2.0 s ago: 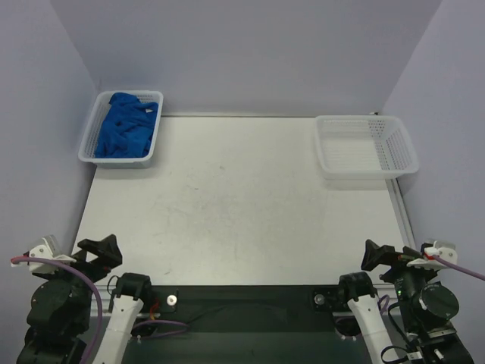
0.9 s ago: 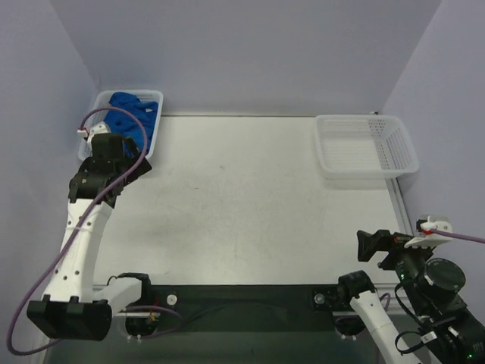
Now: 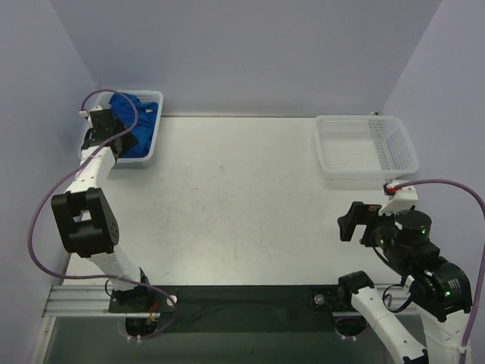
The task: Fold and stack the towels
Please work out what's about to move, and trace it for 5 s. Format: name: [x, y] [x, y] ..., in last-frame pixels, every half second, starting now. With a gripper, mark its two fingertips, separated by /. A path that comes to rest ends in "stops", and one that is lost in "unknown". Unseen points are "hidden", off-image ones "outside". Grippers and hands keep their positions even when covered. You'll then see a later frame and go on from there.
blue towel: [126, 127] [126, 127] [126, 123] [169, 135] [229, 159] [235, 192] [226, 202] [215, 205] [226, 210] [225, 230] [225, 230]
robot's left gripper: [122, 151]/[134, 141] [132, 150]/[133, 149] [114, 112]/[114, 112] [143, 32]/[143, 32] [199, 88]/[199, 88] [189, 197]/[189, 197] [150, 182]/[167, 174] [174, 192]/[198, 189] [188, 225]/[208, 220] [194, 231]/[212, 223] [203, 183]/[220, 182]
robot's right gripper: [334, 211]/[365, 209] [329, 211]/[359, 208] [327, 208]/[357, 205] [325, 201]/[355, 197] [319, 199]/[348, 194] [283, 216]/[306, 210] [257, 227]/[267, 223] [259, 231]/[267, 227] [283, 215]/[292, 214] [280, 204]/[290, 202] [278, 214]/[289, 212]

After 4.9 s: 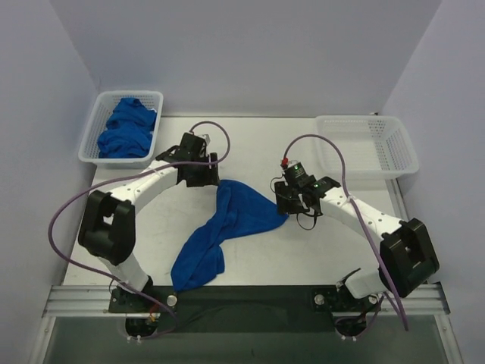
blue towel: [225, 230] [225, 230] [225, 230] [225, 230] [225, 230] [225, 230] [225, 230] [227, 221] [240, 161] [241, 118] [239, 129]
robot's left gripper: [203, 185]/[220, 183] [208, 185]/[223, 187] [211, 181]/[224, 184] [213, 176]/[226, 178] [219, 180]/[226, 182] [224, 181]/[224, 181] [224, 181]/[224, 181] [216, 182]/[216, 182] [199, 134]/[199, 134] [171, 51]/[171, 51] [154, 75]/[154, 75]
robot's right gripper: [278, 212]/[288, 210] [279, 222]/[290, 220] [281, 223]/[292, 220] [283, 221]/[294, 219] [283, 223]/[294, 220] [282, 216]/[293, 215] [281, 215]/[289, 216] [283, 211]/[284, 211] [287, 140]/[288, 140] [307, 72]/[307, 72] [324, 88]/[324, 88]

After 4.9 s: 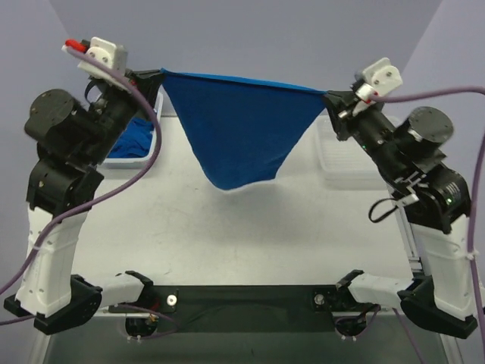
blue towel: [239, 123] [234, 173] [240, 195] [243, 173] [243, 152] [243, 168] [250, 177] [254, 176] [253, 172] [254, 188] [254, 189]
robot's left gripper: [158, 70]/[158, 70] [157, 85]/[157, 85] [189, 118]/[189, 118] [194, 109]/[194, 109] [174, 91]/[174, 91] [156, 110]/[156, 110] [174, 82]/[174, 82] [198, 123]/[198, 123] [204, 117]/[204, 117] [206, 168]/[206, 168] [206, 170]/[206, 170]
robot's right gripper: [320, 84]/[320, 84] [312, 92]/[312, 92] [285, 112]/[285, 112] [290, 108]/[290, 108] [318, 92]/[318, 92] [332, 111]/[332, 111] [315, 74]/[316, 74] [289, 110]/[289, 110] [298, 117]/[298, 117] [295, 162]/[295, 162] [298, 161]/[298, 161]

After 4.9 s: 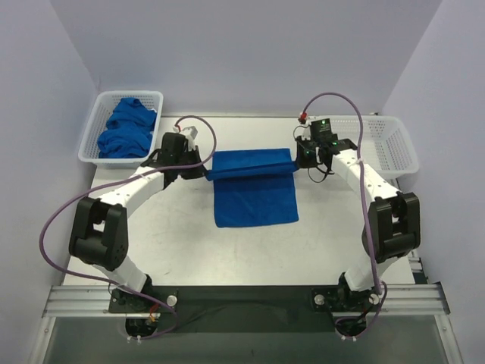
blue towel: [254, 188] [255, 192] [254, 193] [254, 193] [254, 196] [254, 198] [253, 200] [253, 200] [253, 201] stops
robot's left gripper: [206, 172]/[206, 172] [211, 201]/[211, 201] [210, 216]/[210, 216] [209, 209]/[209, 209] [208, 197]/[208, 197] [209, 221]/[209, 221] [210, 221]/[210, 221] [209, 211]/[209, 211] [208, 200]/[208, 200] [207, 196]/[207, 196] [207, 185]/[207, 185]
robot's right gripper: [296, 163]/[297, 163] [300, 188]/[300, 188] [295, 204]/[296, 204] [296, 199]/[296, 199] [299, 191]/[300, 191] [297, 215]/[297, 215] [297, 216]/[297, 216] [299, 207]/[299, 207] [300, 198]/[300, 198] [302, 192]/[302, 192] [303, 183]/[303, 183]

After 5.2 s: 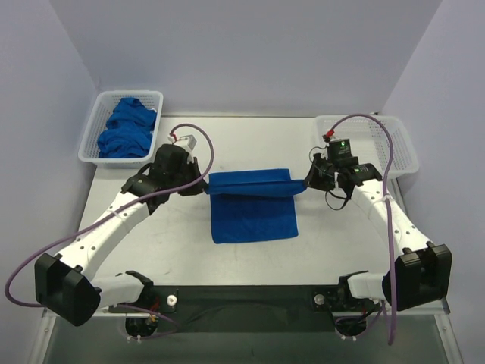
robot's left gripper: [206, 185]/[206, 185] [208, 218]/[208, 218] [197, 232]/[215, 229] [203, 219]/[219, 217] [210, 223]/[227, 224] [210, 229]/[222, 231] [210, 228]/[222, 231] [210, 228]/[221, 231] [209, 227]/[221, 231] [208, 227]/[219, 231] [213, 229]/[215, 229]
robot's right gripper: [303, 182]/[303, 182] [300, 209]/[300, 209] [296, 219]/[305, 221] [292, 206]/[299, 206] [287, 211]/[295, 211] [289, 218]/[297, 218] [287, 216]/[293, 215] [288, 217]/[291, 217] stops

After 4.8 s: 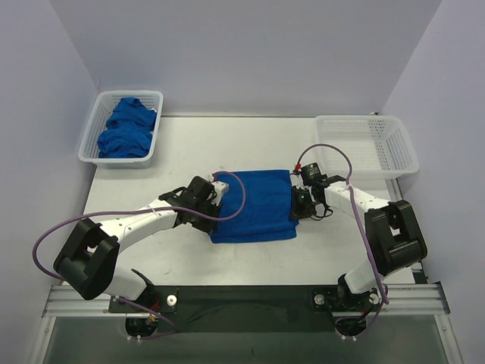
blue towel: [252, 206] [252, 206] [252, 195] [251, 184] [251, 189] [252, 203] [252, 207] [252, 209] [252, 213] [252, 216] [252, 218]
robot's left gripper: [212, 228]/[217, 230] [213, 209]/[213, 209] [204, 121]/[204, 121] [205, 109]/[205, 109] [206, 137]/[206, 137] [206, 191]/[206, 191] [208, 222]/[208, 222] [208, 214]/[208, 214] [208, 218]/[208, 218] [208, 238]/[208, 238] [209, 233]/[209, 233]
robot's right gripper: [290, 219]/[290, 219] [291, 204]/[291, 204] [291, 112]/[291, 112] [289, 111]/[290, 111] [295, 135]/[295, 135] [293, 180]/[293, 180] [291, 212]/[291, 212] [292, 207]/[292, 207] [295, 213]/[295, 213] [293, 228]/[293, 228] [293, 226]/[294, 226]

